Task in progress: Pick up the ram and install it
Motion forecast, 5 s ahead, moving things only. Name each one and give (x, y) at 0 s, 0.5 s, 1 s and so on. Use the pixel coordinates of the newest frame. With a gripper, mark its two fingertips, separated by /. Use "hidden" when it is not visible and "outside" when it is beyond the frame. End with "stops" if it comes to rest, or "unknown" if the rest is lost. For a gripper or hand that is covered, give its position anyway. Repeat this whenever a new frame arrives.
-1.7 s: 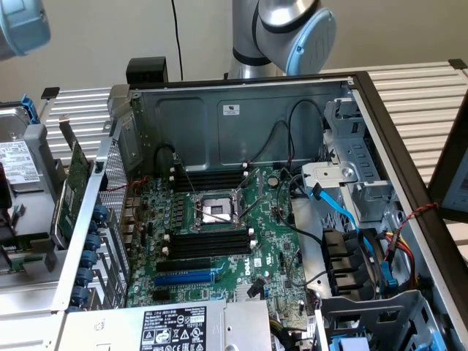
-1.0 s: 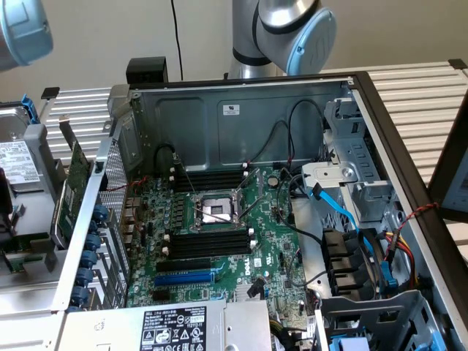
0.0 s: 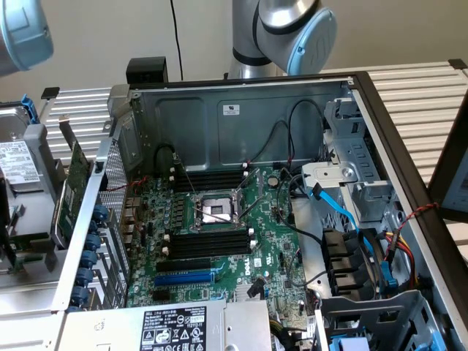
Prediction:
green RAM stick: (3, 265) (1, 254) (0, 243) (0, 231) (0, 219) (0, 207) (0, 193) (0, 179) (0, 165) (1, 151) (3, 144)
black two-finger gripper: (14, 264)/(15, 260) (6, 253)/(7, 249) outside outside outside outside outside outside outside outside outside

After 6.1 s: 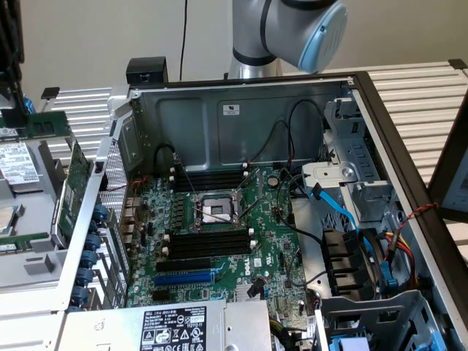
green RAM stick: (9, 128) (27, 125) (44, 124) (62, 123) (82, 122) (102, 120) (119, 119) (130, 118) (141, 117) (159, 115) (173, 113)
black two-finger gripper: (16, 129)/(18, 124) (34, 126)/(36, 122) (53, 124)/(54, 120) (72, 123)/(73, 119) (92, 121)/(93, 117) (112, 120)/(113, 115) (131, 119)/(132, 114) (142, 118)/(143, 113) (154, 117)/(154, 112) (171, 115)/(172, 111) (185, 112)/(186, 107)

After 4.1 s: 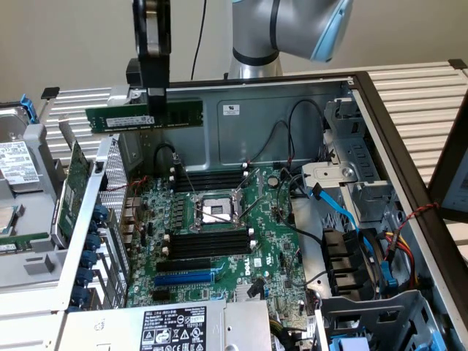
green RAM stick: (146, 116) (162, 115) (174, 112) (184, 106) (188, 103) (191, 104) (192, 111) (192, 117) (194, 123) (196, 128) (198, 133)
black two-finger gripper: (157, 116)/(158, 112) (174, 115)/(175, 110) (187, 111)/(187, 106) (195, 105)/(196, 101) (200, 101)/(200, 97) (202, 102)/(203, 98) (202, 110)/(203, 105) (203, 117)/(204, 112) (205, 122)/(205, 118) (206, 127)/(207, 123) (209, 132)/(209, 128)

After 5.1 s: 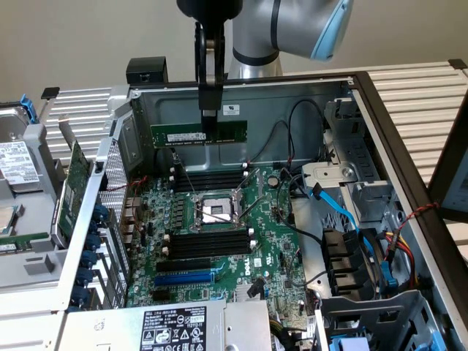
green RAM stick: (199, 134) (199, 138) (200, 140) (200, 142) (200, 148) (200, 154) (200, 160) (200, 167) (201, 173) (202, 179) (202, 184)
black two-finger gripper: (209, 133)/(210, 129) (210, 137)/(210, 133) (210, 140)/(211, 135) (210, 142)/(211, 137) (209, 148)/(210, 143) (210, 153)/(210, 149) (210, 160)/(211, 155) (211, 166)/(211, 161) (211, 172)/(211, 168) (211, 179)/(212, 174) (212, 184)/(212, 180)

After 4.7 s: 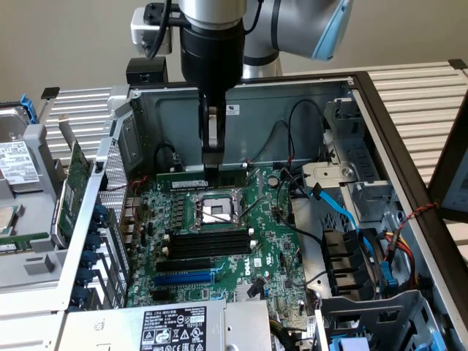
green RAM stick: (202, 181) (202, 187) (203, 192) (204, 197) (205, 201) (206, 203) (206, 205) (207, 206) (208, 206) (209, 207) (210, 209)
black two-finger gripper: (211, 181)/(212, 177) (212, 187)/(213, 182) (212, 192)/(213, 188) (213, 197)/(214, 193) (214, 201)/(215, 197) (215, 203)/(215, 199) (215, 205)/(216, 200) (216, 206)/(217, 201) (216, 206)/(217, 202) (218, 208)/(219, 204) (219, 211)/(220, 206)

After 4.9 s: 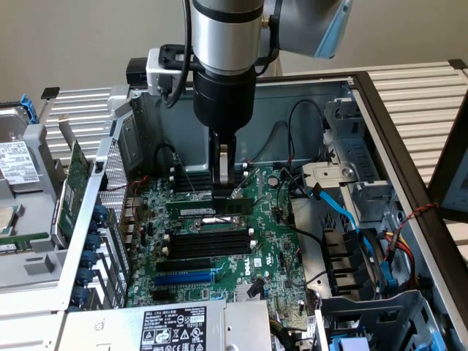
green RAM stick: (210, 208) (210, 213) (210, 217) (210, 219) (210, 222) (210, 225) (210, 227) (209, 228) (209, 228) (208, 230) (208, 232)
black two-finger gripper: (219, 210)/(220, 205) (220, 214)/(221, 210) (220, 218)/(221, 213) (219, 220)/(220, 215) (219, 222)/(219, 218) (218, 225)/(219, 221) (218, 228)/(219, 224) (218, 229)/(219, 224) (218, 229)/(219, 224) (217, 231)/(218, 227) (216, 233)/(217, 228)

